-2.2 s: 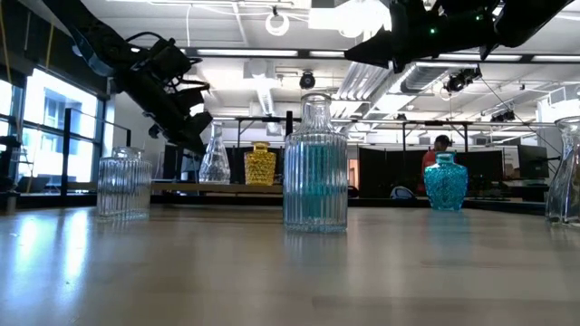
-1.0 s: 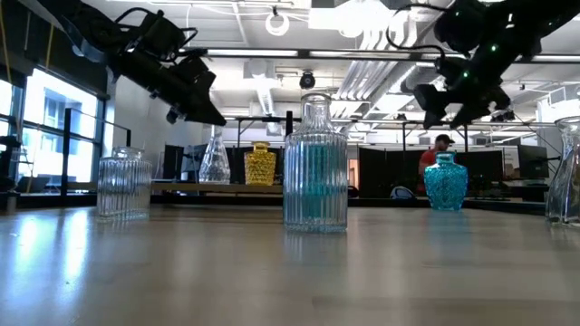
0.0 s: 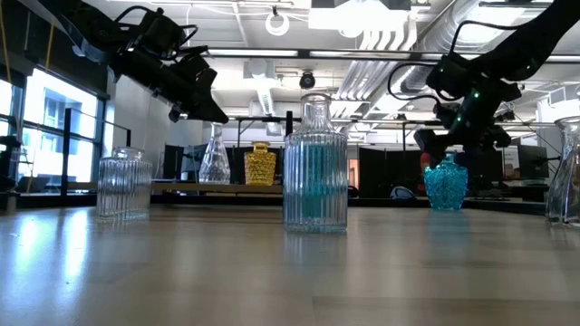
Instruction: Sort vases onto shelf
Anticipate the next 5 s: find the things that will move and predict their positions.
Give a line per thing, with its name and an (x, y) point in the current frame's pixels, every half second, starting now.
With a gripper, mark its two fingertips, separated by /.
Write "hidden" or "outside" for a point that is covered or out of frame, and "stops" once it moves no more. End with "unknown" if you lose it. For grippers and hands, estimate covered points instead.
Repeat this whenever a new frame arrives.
teal patterned glass vase: (445, 182) (444, 182) (440, 181) (434, 182) (426, 187) (419, 193) (418, 193) (418, 193) (421, 194) (427, 194) (431, 194)
robot's right gripper: (432, 168)/(460, 165) (436, 163)/(449, 161) (442, 163)/(446, 162) (444, 170)/(452, 170) (440, 162)/(461, 163) (419, 151)/(431, 150) (408, 165)/(404, 157) (412, 190)/(399, 181) (420, 210)/(407, 202) (416, 207)/(416, 207) (431, 177)/(420, 171)

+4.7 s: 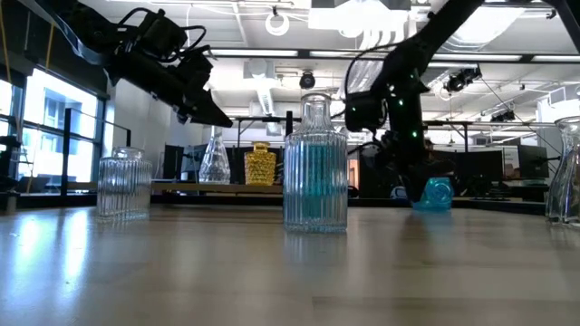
robot's right gripper: (417, 200)/(414, 199) (446, 162)/(435, 155) (455, 178)/(455, 178) (436, 189)/(435, 188) (408, 171)/(401, 164) (402, 189)/(402, 182) (401, 179)/(402, 171) (401, 184)/(400, 175) (404, 192)/(403, 182) stops

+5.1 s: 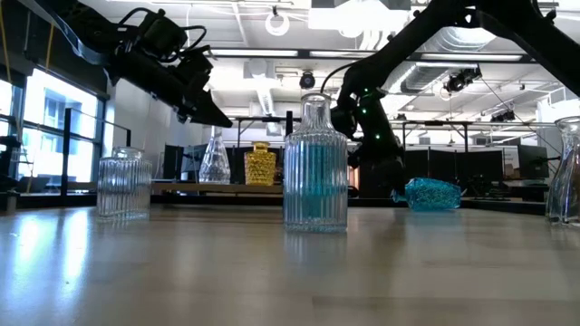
robot's left gripper: (231, 125)/(231, 125) (231, 125)/(231, 125) (231, 126)/(231, 126) (229, 130)/(229, 130) (237, 116)/(237, 116) (239, 112)/(239, 112) (237, 115)/(237, 115) (234, 122)/(234, 122) stops
robot's right gripper: (404, 194)/(404, 183) (405, 191)/(404, 185) (398, 163)/(398, 160) (405, 134)/(406, 134) (381, 155)/(394, 152) (386, 172)/(395, 167) (413, 148)/(416, 145) (404, 145)/(405, 145) (425, 174)/(426, 174) (423, 181)/(423, 181) (434, 182)/(434, 182)

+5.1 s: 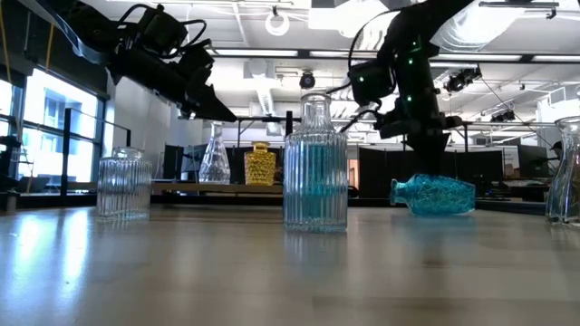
teal patterned glass vase: (435, 195) (437, 194) (438, 194) (437, 194) (436, 194) (423, 169) (364, 96) (281, 61) (226, 114) (206, 149) (203, 168)
robot's right gripper: (434, 181)/(434, 181) (437, 163)/(437, 163) (401, 135)/(388, 137) (413, 200)/(392, 197) (420, 212)/(405, 209) (407, 187)/(393, 186) (339, 71)/(338, 78) (247, 4)/(254, 19) (199, 69)/(210, 81) (186, 109)/(198, 117) (182, 131)/(194, 138)

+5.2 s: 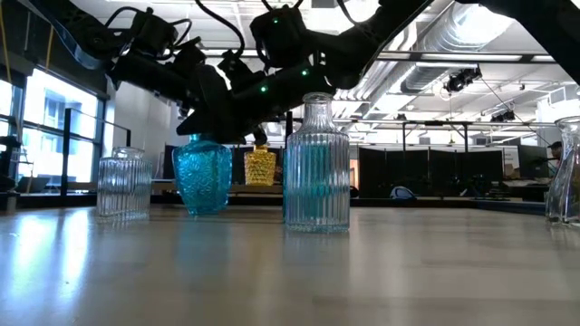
teal patterned glass vase: (202, 174) (204, 172) (204, 172) (204, 172) (204, 172) (204, 172) (199, 172) (182, 136) (177, 136) (178, 154) (179, 156)
robot's left gripper: (233, 111)/(233, 111) (233, 111)/(233, 111) (236, 109)/(236, 109) (243, 102)/(243, 102) (221, 98)/(220, 94) (211, 128)/(210, 122) (204, 144)/(202, 141) (188, 108)/(188, 107) (174, 109)/(174, 108) (179, 132)/(179, 131) (181, 134)/(181, 133)
robot's right gripper: (181, 131)/(195, 139) (176, 116)/(196, 129) (212, 66)/(224, 75) (283, 72)/(283, 73) (334, 65)/(334, 65) stops

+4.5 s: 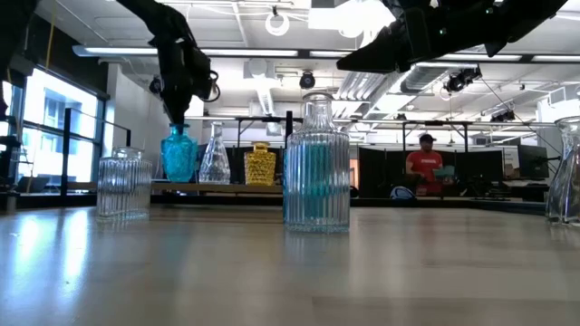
robot's left gripper: (180, 132)/(180, 131) (181, 134)/(181, 133) (181, 137)/(181, 136) (179, 140)/(180, 137) (178, 132)/(179, 130) (174, 106)/(177, 104) (172, 124)/(172, 124) (172, 147)/(172, 147) stops

